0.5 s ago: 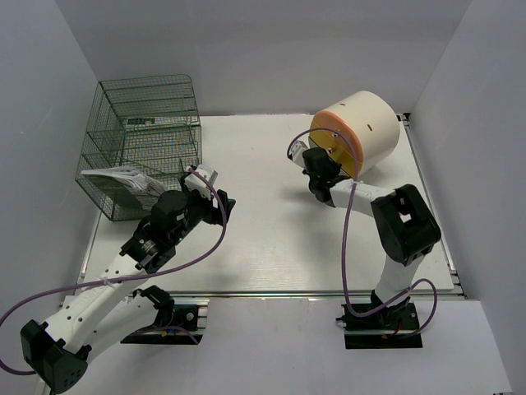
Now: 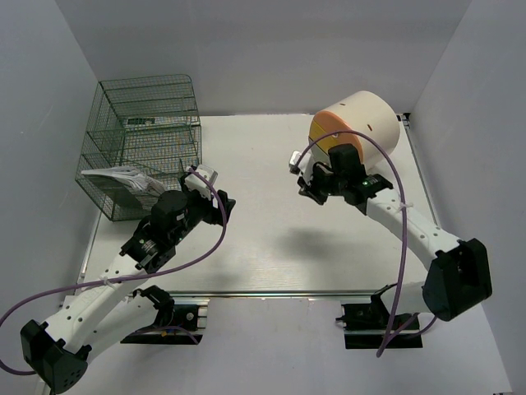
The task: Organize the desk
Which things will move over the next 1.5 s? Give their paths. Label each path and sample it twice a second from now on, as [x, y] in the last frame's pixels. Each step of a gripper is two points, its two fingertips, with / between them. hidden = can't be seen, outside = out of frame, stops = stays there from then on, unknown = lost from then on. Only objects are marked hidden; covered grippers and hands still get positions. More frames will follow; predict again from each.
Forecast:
robot's right gripper: [299, 192]/[299, 192] [324, 192]/[324, 192] [339, 179]/[339, 179] [342, 173]/[342, 173]

